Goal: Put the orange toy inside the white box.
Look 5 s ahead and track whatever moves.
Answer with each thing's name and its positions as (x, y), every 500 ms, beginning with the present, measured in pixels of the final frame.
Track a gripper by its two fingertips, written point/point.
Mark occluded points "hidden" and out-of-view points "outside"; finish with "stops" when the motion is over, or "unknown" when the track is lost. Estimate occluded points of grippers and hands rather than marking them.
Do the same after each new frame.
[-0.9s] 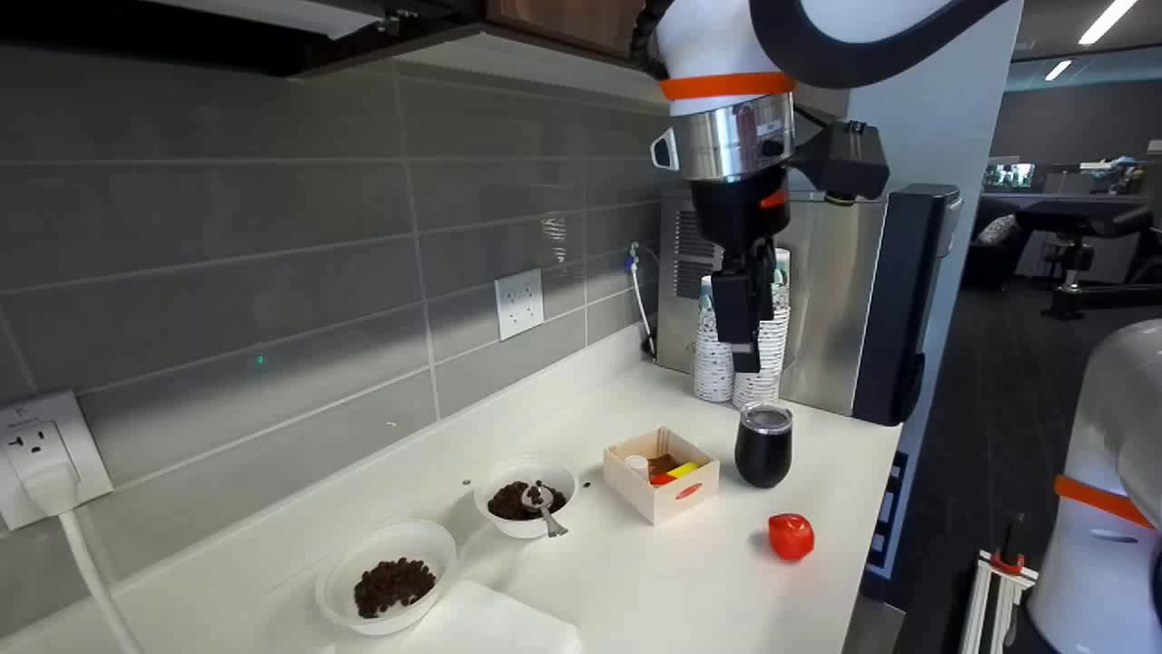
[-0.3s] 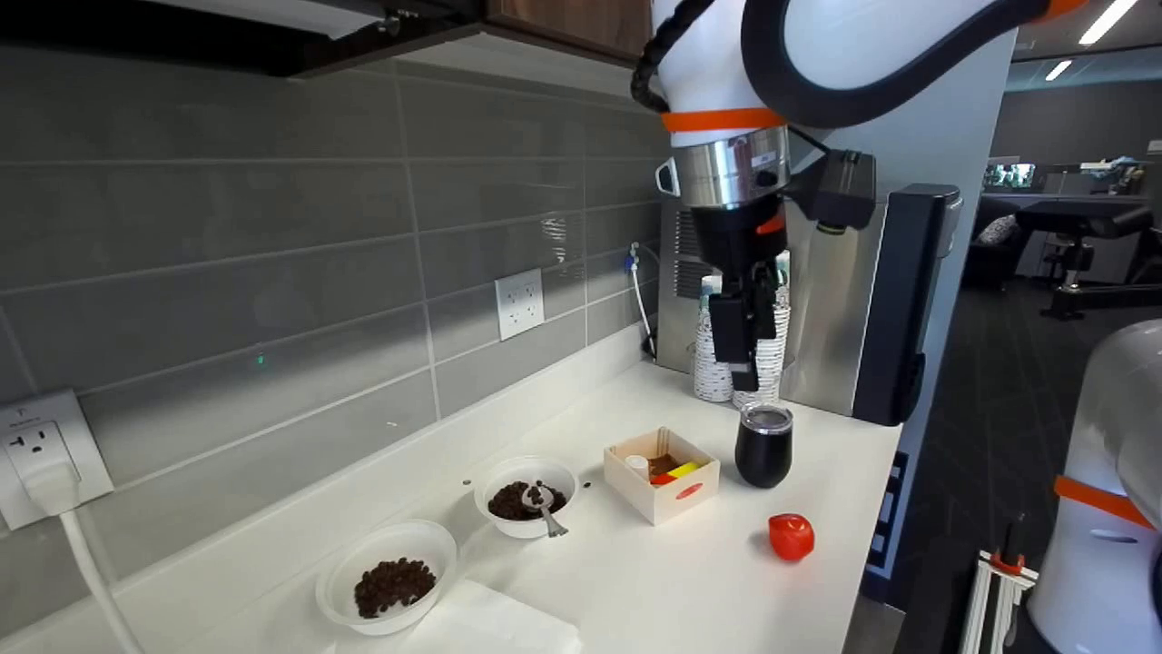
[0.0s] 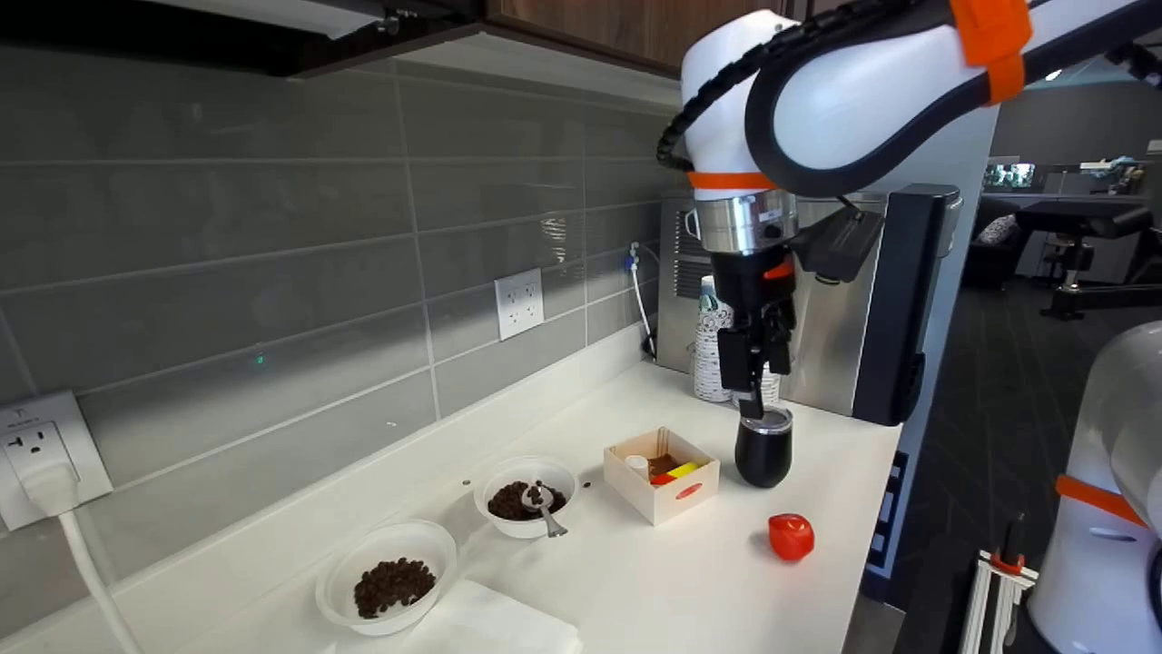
red-orange toy tomato: (790, 536) (790, 536) (790, 536) (790, 536) (790, 536) (788, 534) (778, 526) (756, 480) (729, 444) (703, 438) (681, 432)
gripper: (780, 374)/(755, 414) (793, 397)/(760, 428) (796, 434)/(760, 463) (799, 471)/(764, 502) (801, 499)/(765, 530) (790, 525)/(764, 550) (779, 534)/(767, 546) (756, 484)/(743, 494) (718, 424)/(704, 432) (693, 427)/(679, 434) (678, 426)/(664, 433)

